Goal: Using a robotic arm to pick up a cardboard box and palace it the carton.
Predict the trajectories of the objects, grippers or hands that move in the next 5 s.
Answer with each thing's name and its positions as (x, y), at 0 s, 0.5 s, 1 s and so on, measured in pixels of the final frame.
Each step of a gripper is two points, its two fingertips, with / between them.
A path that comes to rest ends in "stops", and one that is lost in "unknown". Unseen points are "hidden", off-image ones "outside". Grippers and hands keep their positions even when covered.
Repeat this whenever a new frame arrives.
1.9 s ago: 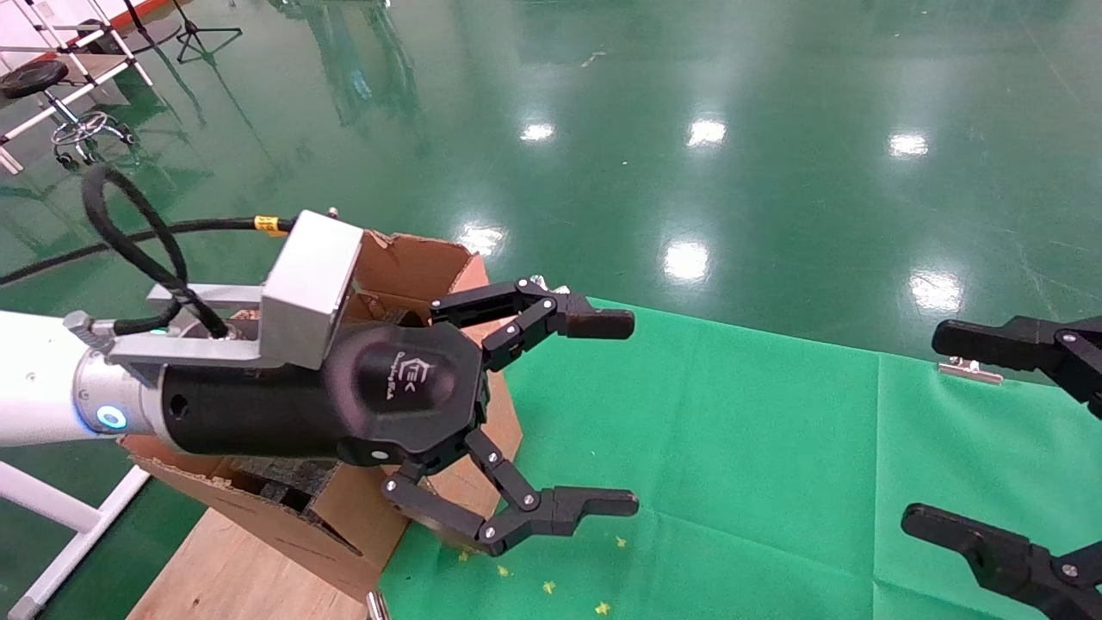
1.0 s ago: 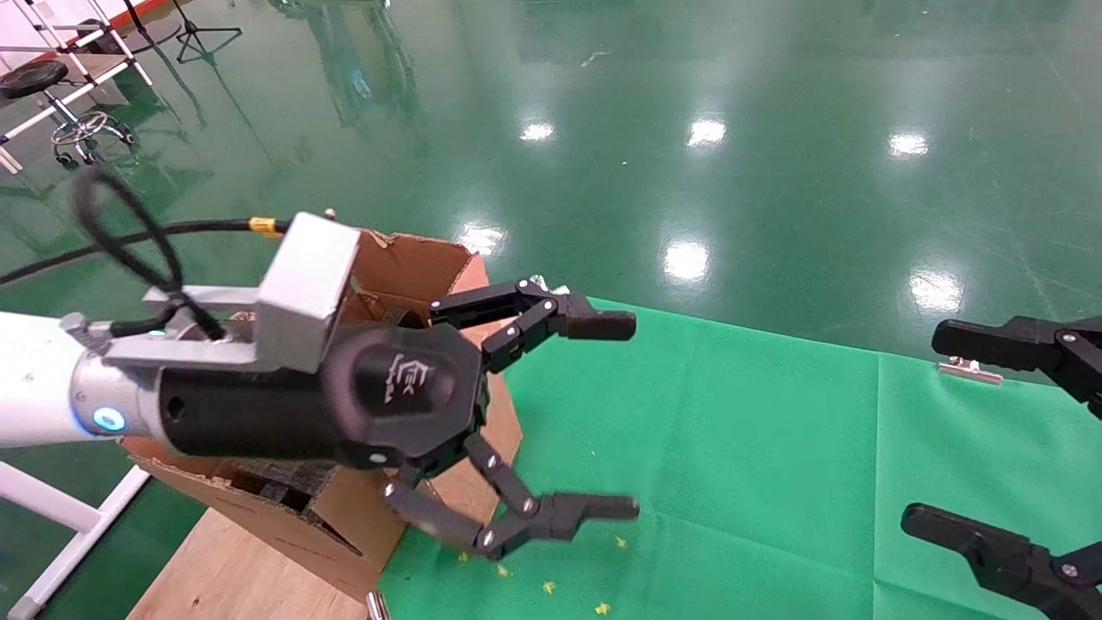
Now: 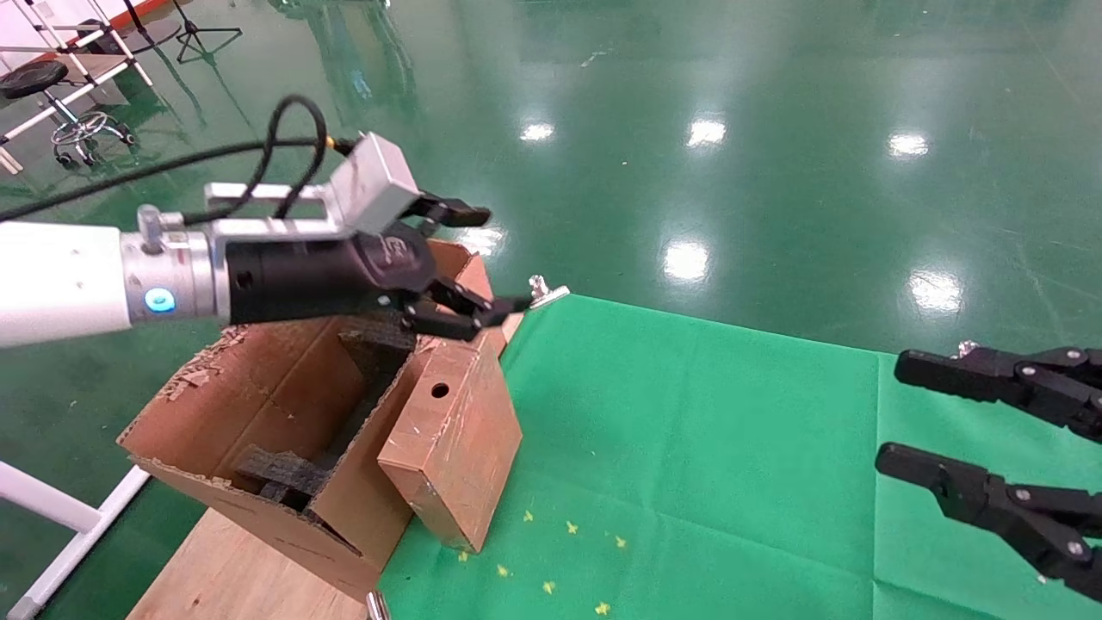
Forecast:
small brown cardboard box: (451, 441) (451, 441) (451, 441) (451, 441) (451, 441) (451, 441) (449, 441) (444, 365) (399, 267) (293, 306) (264, 347)
robot's left gripper: (523, 319)/(497, 244) (468, 339)/(432, 291) (464, 389)/(422, 355) (469, 406)/(430, 365) (470, 424)/(434, 378) (470, 423)/(435, 377) (470, 420)/(440, 382) (464, 358)/(448, 338) (341, 187)/(331, 176) (259, 257)/(249, 249) (263, 298)/(253, 291)
robot's right gripper: (1053, 531)/(1075, 419) (1043, 486)/(1050, 449) (1044, 471)/(1046, 462) (1043, 471)/(1045, 462) (1044, 471)/(1046, 462) (1043, 475)/(1047, 457) (1046, 505)/(1060, 434) (1066, 555)/(1092, 407) (1085, 584)/outside stops

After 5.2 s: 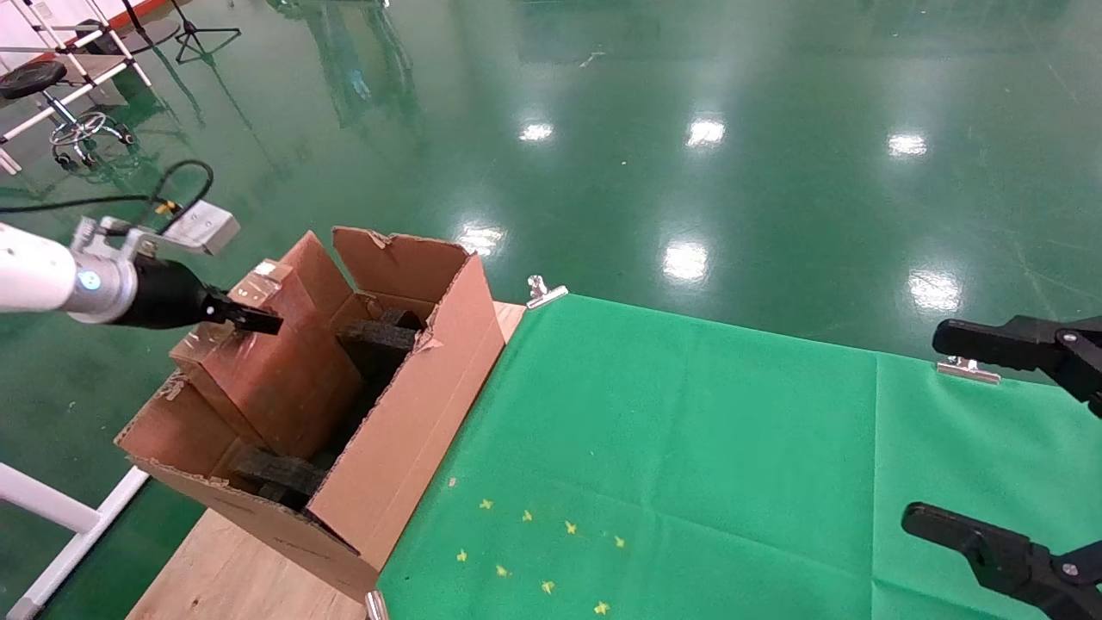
small brown cardboard box: (272, 363) (282, 381) (293, 400) (296, 401) (314, 409) (338, 422) (338, 422) (338, 422) (338, 422) (338, 422) hidden
robot's left gripper: (268, 317)/(257, 311) (288, 369)/(279, 364) (305, 395)/(296, 390) (307, 401)/(292, 391) (317, 369)/(286, 349) (327, 317)/(287, 287) (366, 316)/(328, 280) (449, 319)/(418, 272) (524, 346)/(502, 280) (586, 424)/(578, 316) (605, 537)/(617, 372)

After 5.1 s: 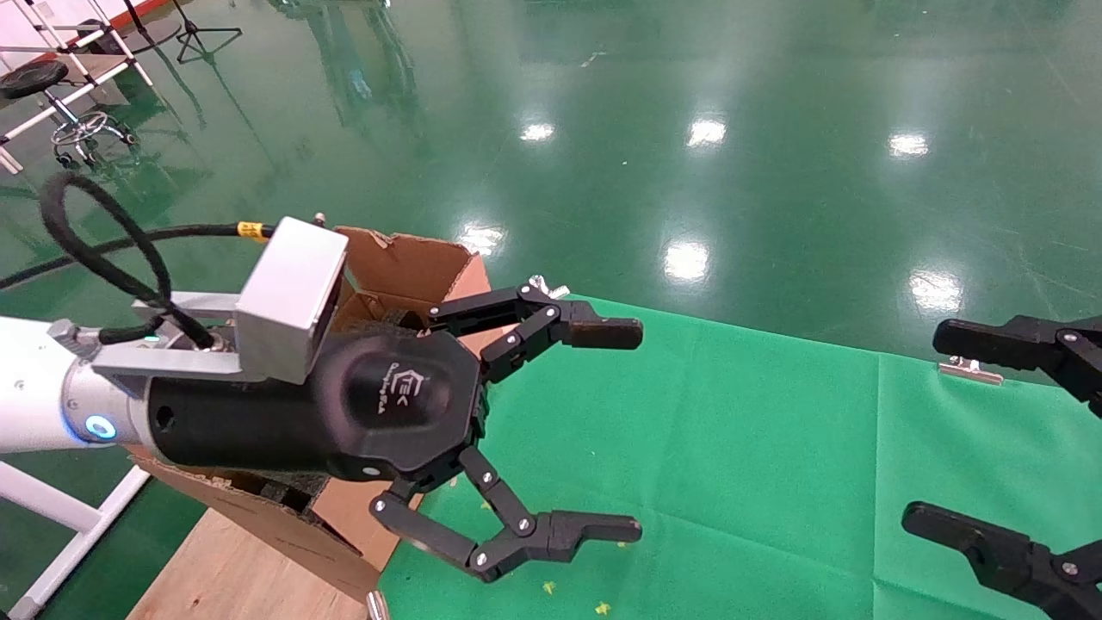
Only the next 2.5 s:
robot's left gripper: (605, 542)/(618, 374) (605, 527)/(615, 367) stops

